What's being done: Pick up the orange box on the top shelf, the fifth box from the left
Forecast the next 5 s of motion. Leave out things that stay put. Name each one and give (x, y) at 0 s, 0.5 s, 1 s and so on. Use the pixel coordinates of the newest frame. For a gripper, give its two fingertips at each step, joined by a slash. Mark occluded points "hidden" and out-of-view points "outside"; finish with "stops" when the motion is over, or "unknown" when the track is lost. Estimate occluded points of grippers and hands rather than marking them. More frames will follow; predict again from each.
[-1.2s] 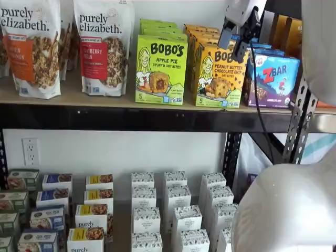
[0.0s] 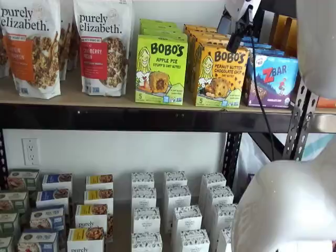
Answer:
robot gripper: (231, 51)/(220, 36) (235, 54)/(224, 37) (235, 58)/(223, 42) (236, 64)/(224, 48) (236, 66)/(224, 51) (235, 67)/(224, 51) (234, 66)/(224, 53) (232, 66)/(225, 55) stops

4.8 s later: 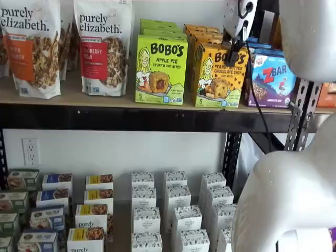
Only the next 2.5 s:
orange Bobo's peanut butter chocolate chip box: (220, 75) (221, 74) (224, 73) (228, 71) (234, 68) (240, 69)
robot gripper: (229, 66)/(226, 57) (230, 64)/(226, 55) (234, 62)/(229, 53) (238, 59)/(233, 50) (245, 55)/(239, 45) (252, 55)/(245, 45)

